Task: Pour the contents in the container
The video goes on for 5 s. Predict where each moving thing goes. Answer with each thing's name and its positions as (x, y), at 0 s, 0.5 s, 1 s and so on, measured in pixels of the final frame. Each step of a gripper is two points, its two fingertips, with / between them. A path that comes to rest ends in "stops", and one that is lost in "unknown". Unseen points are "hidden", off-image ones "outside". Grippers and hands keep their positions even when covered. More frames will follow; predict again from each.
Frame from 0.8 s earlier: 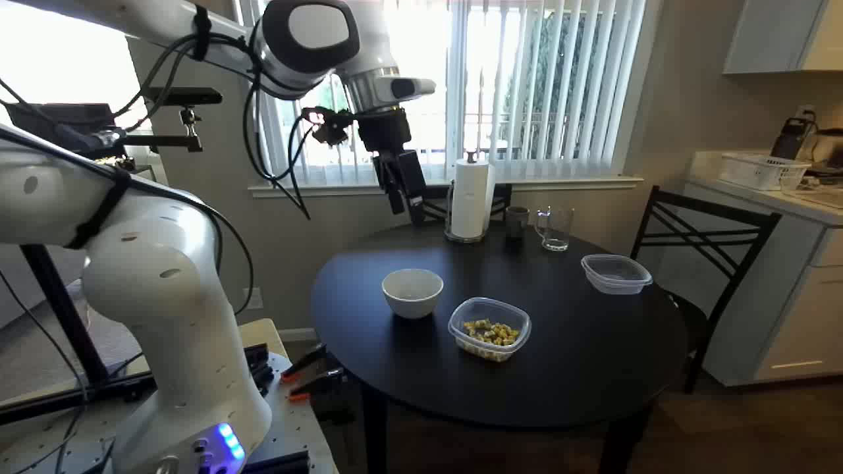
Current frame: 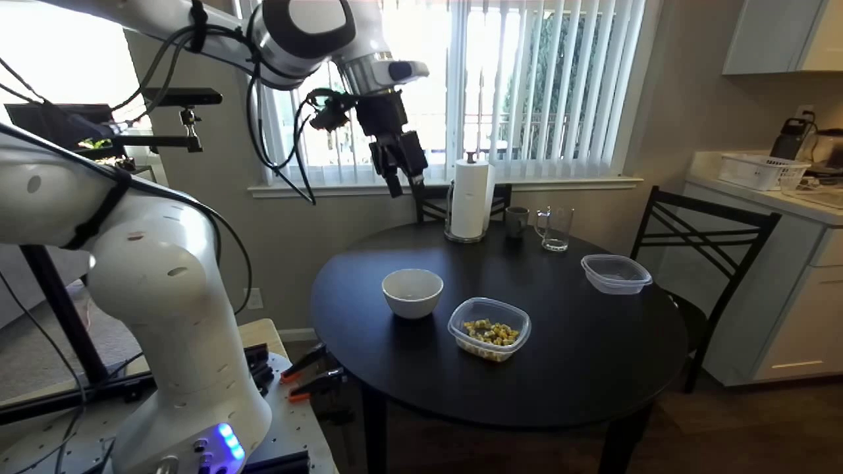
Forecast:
clear plastic food container: (489, 329) (489, 329) (489, 329) (489, 329) (489, 329) (489, 329) (489, 329) (489, 328) (489, 326) (489, 324) (504, 336)
gripper: (420, 197)/(399, 196) (447, 205)/(416, 206) (483, 240)/(445, 239) (485, 238)/(446, 237) (487, 255)/(448, 252) (487, 293)/(450, 283) (492, 301)/(459, 290) (488, 312)/(458, 298) (483, 315)/(465, 306) (471, 304)/(466, 301) (481, 308)/(477, 306)

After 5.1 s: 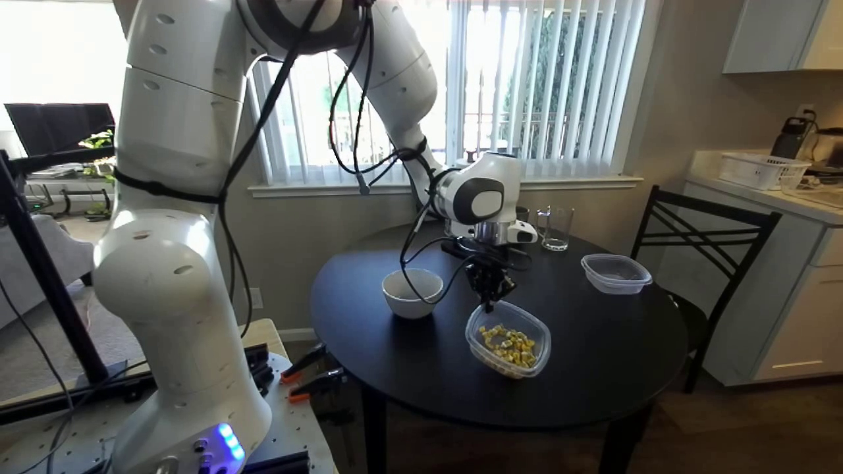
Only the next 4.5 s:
clear plastic food container: (508, 340) (486, 350) (449, 342) (435, 311) (421, 279) (402, 262) (382, 254) (388, 252) (398, 252) (407, 252)
small yellow food pieces: (508, 348) (489, 359) (452, 353) (441, 321) (429, 290) (406, 270) (385, 262) (391, 266) (401, 271) (411, 276)
gripper: (488, 312)/(485, 310) (467, 319)/(463, 317) (432, 313)/(429, 311) (416, 282)/(413, 281) (403, 256)/(400, 256) (383, 236)/(381, 235) (366, 226)/(363, 224) (365, 220)/(363, 218) (391, 223)/(389, 221) (410, 226)/(408, 224)

